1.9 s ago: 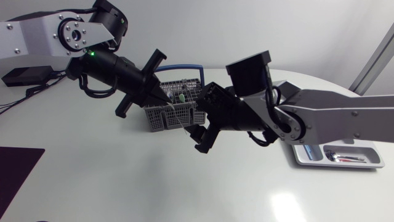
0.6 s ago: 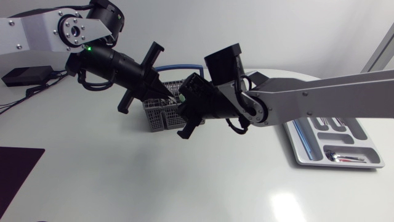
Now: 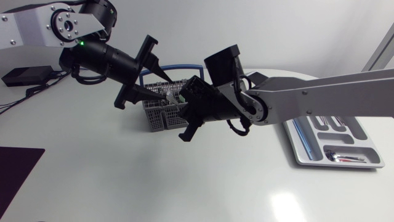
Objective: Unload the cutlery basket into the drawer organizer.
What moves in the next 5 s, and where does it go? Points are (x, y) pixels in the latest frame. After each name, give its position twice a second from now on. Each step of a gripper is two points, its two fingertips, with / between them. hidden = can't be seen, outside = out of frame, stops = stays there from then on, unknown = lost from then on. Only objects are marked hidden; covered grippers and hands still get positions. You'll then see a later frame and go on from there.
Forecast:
metal teaspoon: (179, 109) (201, 113) (224, 118) (267, 124) (311, 128) (349, 133) (360, 143) (347, 158) stops
robot's left gripper: (165, 102)/(175, 86) (150, 103)/(165, 78) (140, 104)/(158, 81) (147, 100)/(164, 82) (151, 106)/(167, 89) (152, 108)/(167, 93) (152, 107)/(165, 93) (152, 106)/(164, 94) (157, 108)/(167, 98) (159, 110)/(167, 103) (160, 107)/(166, 102)
robot's right gripper: (178, 116)/(178, 115) (193, 118)/(193, 118) (221, 122)/(221, 122) (266, 128)/(266, 128) (308, 134)/(308, 134) (344, 138)/(344, 138) (354, 147)/(354, 147) (349, 163)/(350, 154) (344, 164)/(345, 142) (311, 158)/(313, 131) (277, 159)/(279, 131)

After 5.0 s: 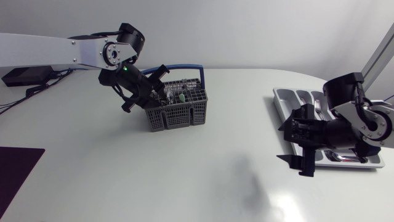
metal teaspoon: (165, 109) (165, 109) (165, 108) (166, 107) (165, 100) (165, 93) (167, 91) (180, 102) (183, 104) stops
robot's left gripper: (160, 107)/(166, 102) (162, 105)/(166, 101) (165, 102)/(166, 101) (163, 98)/(164, 97) (158, 82)/(158, 82) (152, 70)/(152, 70) (164, 80)/(164, 79) (175, 90)/(176, 90) (178, 93)/(178, 92) stops
robot's right gripper: (277, 159)/(279, 131) (251, 166)/(252, 139) (237, 172)/(237, 146) (230, 173)/(230, 146) (227, 173)/(227, 146) (224, 167)/(226, 141) (205, 143)/(215, 118) (181, 129)/(194, 108) (177, 112)/(188, 99) (179, 107)/(183, 102) (180, 103)/(181, 103)

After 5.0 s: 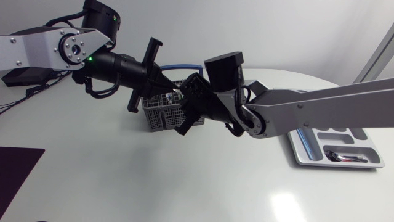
metal teaspoon: (184, 104) (188, 107) (206, 112) (232, 116) (264, 119) (291, 123) (318, 126) (342, 125) (353, 135) (353, 151) (347, 156)
robot's left gripper: (179, 93)/(179, 92) (167, 96)/(176, 72) (155, 101)/(170, 79) (157, 102)/(176, 86) (157, 96)/(180, 86) (159, 95)/(181, 92) (159, 95)/(180, 95) (158, 94)/(177, 95) (161, 98)/(177, 99) stops
robot's right gripper: (180, 103)/(181, 103) (186, 112)/(186, 112) (202, 116)/(202, 116) (229, 120)/(229, 120) (260, 123)/(260, 123) (286, 126)/(286, 126) (310, 130)/(310, 130) (337, 126)/(337, 126) (348, 140)/(348, 140) (346, 155)/(346, 155) (347, 164)/(351, 145)

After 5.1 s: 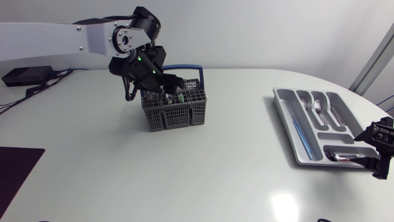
metal teaspoon: (171, 104) (171, 104) (171, 104) (171, 104) (171, 104) (172, 102) (171, 98) (173, 93) (188, 96) (206, 110) (213, 117)
robot's left gripper: (161, 95)/(176, 97) (163, 97)/(175, 99) (167, 100)/(176, 101) (171, 101)/(176, 102) (173, 101)/(174, 102) (173, 98)/(173, 98) (170, 88)/(170, 88) (168, 80)/(168, 80) (186, 86)/(186, 86) (203, 102)/(203, 102) (209, 106)/(209, 106)
robot's right gripper: (348, 163)/(353, 142) (332, 157)/(337, 132) (319, 162)/(324, 136) (319, 161)/(324, 135) (316, 158)/(321, 131) (290, 149)/(297, 122) (256, 143)/(263, 116) (234, 143)/(244, 118) (221, 135)/(233, 112) (210, 122)/(222, 104) (206, 117)/(213, 106)

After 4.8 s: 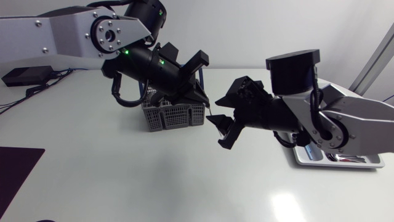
metal teaspoon: (213, 118) (213, 117) (214, 115) (229, 111) (271, 118) (320, 132) (343, 144) (350, 155) stops
robot's left gripper: (208, 106)/(208, 106) (209, 106)/(209, 106) (208, 110)/(217, 104) (180, 106)/(206, 86) (165, 110)/(191, 97) (167, 104)/(194, 94) (168, 104)/(195, 95) (167, 103)/(193, 96) (166, 100)/(191, 93) (167, 99)/(190, 93) (163, 101)/(186, 94)
robot's right gripper: (206, 119)/(216, 104) (207, 117)/(209, 113) (207, 117)/(207, 117) (218, 112)/(218, 112) (267, 119)/(267, 119) (311, 138)/(311, 138) (334, 147)/(334, 147) (345, 160)/(348, 149) (341, 156)/(351, 132) (316, 145)/(328, 122) (266, 139)/(279, 117)

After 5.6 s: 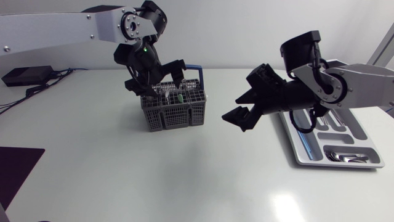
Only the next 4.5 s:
robot's left gripper: (156, 98)/(179, 90) (151, 89)/(173, 86) (154, 90)/(170, 91) (157, 91)/(171, 94) (162, 91)/(171, 94) (164, 91)/(169, 93) (166, 95)/(170, 97) (167, 96)/(167, 97) (167, 94)/(167, 94) (165, 88)/(165, 88)
robot's right gripper: (222, 120)/(237, 103) (209, 120)/(223, 104) (195, 117)/(210, 101) (191, 114)/(206, 100) stops

